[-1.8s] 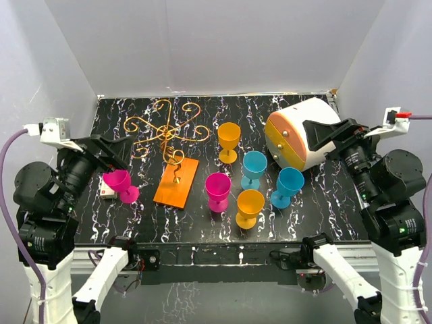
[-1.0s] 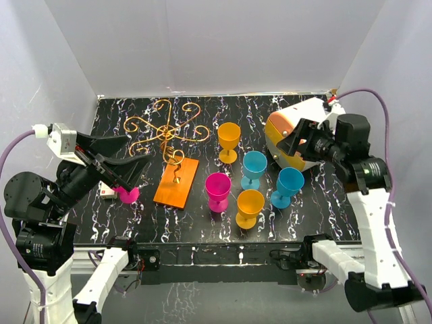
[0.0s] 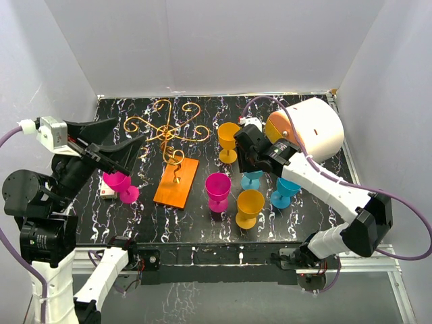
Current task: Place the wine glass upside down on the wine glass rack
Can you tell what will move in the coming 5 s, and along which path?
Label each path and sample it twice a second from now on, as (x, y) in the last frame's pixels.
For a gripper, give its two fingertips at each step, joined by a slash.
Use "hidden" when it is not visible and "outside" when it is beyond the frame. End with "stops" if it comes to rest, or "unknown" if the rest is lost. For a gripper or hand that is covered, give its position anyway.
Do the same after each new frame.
light blue wine glass: (253, 169) (253, 169) (256, 154) (256, 132) (251, 99) (228, 83) (218, 82) (212, 82) (207, 83) stops
robot's left gripper: (118, 118)/(144, 133) (125, 116)/(149, 131) (129, 113)/(152, 131) (129, 114)/(150, 134) (144, 97)/(155, 113) (157, 71)/(157, 66) (191, 82)/(190, 72) (188, 74)/(187, 68) (185, 64)/(184, 61) (189, 62)/(189, 62) (189, 63)/(189, 62)
robot's right gripper: (242, 166)/(251, 164) (243, 167)/(246, 166) (246, 156)/(248, 156) (251, 129)/(254, 128) (265, 97)/(267, 97) (241, 90)/(242, 90) (234, 89)/(234, 89) (229, 92)/(229, 92) (218, 101)/(218, 100) (216, 103)/(216, 103) (230, 108)/(232, 110)

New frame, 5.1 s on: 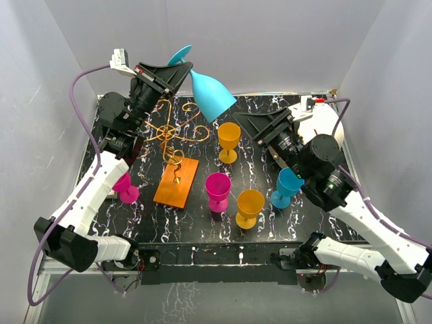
light blue wine glass: (207, 86) (215, 98) (223, 108) (228, 116) (231, 120) (234, 119) (237, 113) (233, 111) (220, 103) (201, 87) (175, 84)
robot's left gripper: (191, 63)/(191, 63) (210, 75)/(210, 75) (227, 94)/(227, 95) (236, 107)/(236, 108) (237, 110)/(237, 111) (233, 109)/(235, 123) (220, 103)/(223, 106) (224, 104)/(225, 102) (227, 97)/(227, 97) (215, 71)/(215, 71) (169, 62)/(169, 62)
robot's right gripper: (236, 113)/(239, 117) (258, 114)/(263, 119) (240, 113)/(242, 121) (247, 101)/(248, 109) (244, 105)/(245, 109) (244, 108)/(245, 110) (250, 104)/(251, 106) (243, 108)/(244, 109) (241, 106)/(246, 112) (265, 111)/(270, 117) (259, 120)/(266, 125)

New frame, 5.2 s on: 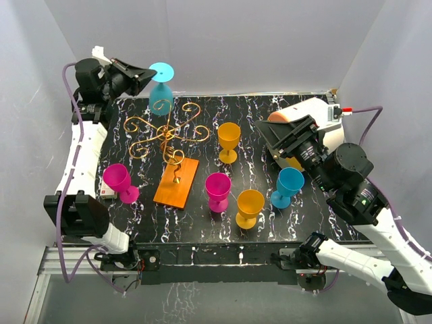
light blue wine glass: (161, 90) (157, 101) (157, 109) (158, 117) (158, 115) (157, 113) (156, 113) (153, 117) (152, 120) (159, 123) (161, 122)
robot's left gripper: (156, 72)/(156, 72) (142, 85)/(142, 85) (144, 98)/(144, 98) (154, 100)/(154, 100) (158, 96)/(158, 96) (157, 91)/(157, 91) (152, 95)/(153, 95) (151, 101)/(151, 100) (145, 105)/(146, 103) (140, 105)/(144, 102) (128, 106)/(140, 102)
robot's right gripper: (258, 121)/(264, 126) (251, 122)/(258, 127) (246, 123)/(254, 129) (246, 123)/(254, 129) (247, 121)/(256, 127) (250, 120)/(258, 126) (253, 119)/(260, 126) (251, 120)/(259, 126) (252, 120)/(260, 127) (253, 123)/(262, 130) (231, 131)/(247, 137)

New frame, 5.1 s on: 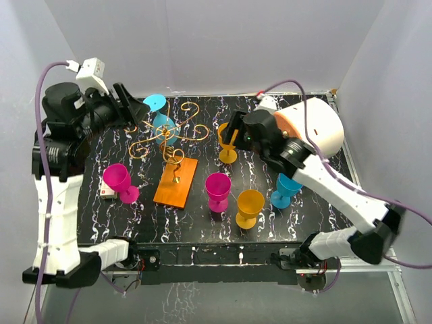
yellow wine glass: (229, 141) (229, 141) (229, 141) (230, 140) (244, 124) (259, 107) (267, 101) (270, 100) (265, 100) (261, 101) (254, 99)
robot's left gripper: (133, 108)/(147, 106) (126, 114)/(152, 120) (141, 113)/(164, 124) (152, 110)/(171, 125) (175, 98)/(180, 108) (186, 88)/(184, 80) (235, 100)/(237, 89) (242, 95)/(244, 86) (248, 86)/(249, 83) (249, 81)/(250, 80) (247, 77)/(248, 77)
robot's right gripper: (223, 132)/(241, 136) (225, 132)/(237, 131) (214, 135)/(226, 132) (221, 136)/(223, 135) (238, 121)/(241, 120) (269, 108)/(271, 108) (281, 106)/(282, 107) (284, 107)/(285, 108) (274, 112)/(274, 113) (267, 118)/(269, 119) (271, 116)/(279, 122)

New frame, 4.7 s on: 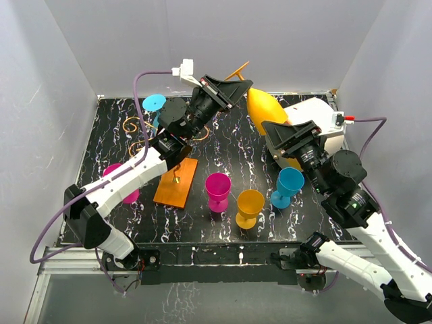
yellow wine glass: (261, 103) (249, 95) (251, 111) (249, 119) (248, 126) (259, 125) (261, 125) (252, 128) (243, 128) (227, 105) (208, 102)
robot's left gripper: (250, 81)/(250, 81) (247, 77)/(248, 78) (257, 102)/(258, 104) (257, 115)/(258, 116) (255, 121)/(256, 122) (247, 119)/(254, 130) (242, 126)/(249, 126) (248, 117)/(248, 116) (243, 107)/(243, 106) (228, 83)/(229, 82) (196, 75)/(196, 75)
robot's right gripper: (266, 121)/(273, 125) (273, 112)/(285, 120) (264, 102)/(273, 110) (267, 112)/(269, 118) (262, 114)/(263, 117) (274, 115)/(275, 116) (274, 115)/(274, 117) (260, 125)/(261, 126) (265, 121)/(268, 129) (281, 122)/(284, 130) (279, 122)/(282, 131)

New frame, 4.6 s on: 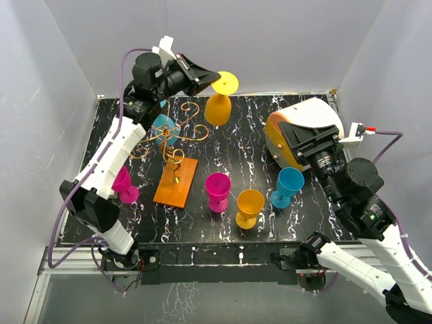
yellow wine glass: (220, 99) (203, 103) (186, 108) (182, 110) (185, 113) (187, 116) (189, 121) (193, 124) (198, 123) (196, 122) (194, 122)
robot's left gripper: (219, 76)/(219, 75) (193, 76)/(194, 76) (182, 82)/(182, 82) (179, 87)/(180, 86) (181, 87)/(181, 87) (181, 90)/(181, 90) (181, 96)/(181, 96) (189, 102)/(189, 102) (195, 99)/(196, 99) (192, 93)/(192, 93) (187, 98)/(188, 97)
robot's right gripper: (281, 122)/(284, 131) (276, 122)/(280, 132) (274, 123)/(279, 132) (271, 123)/(276, 133) (267, 124)/(272, 133) (265, 125)/(270, 134) (264, 125)/(269, 134) (264, 125)/(269, 134) (271, 125)/(275, 134) stops

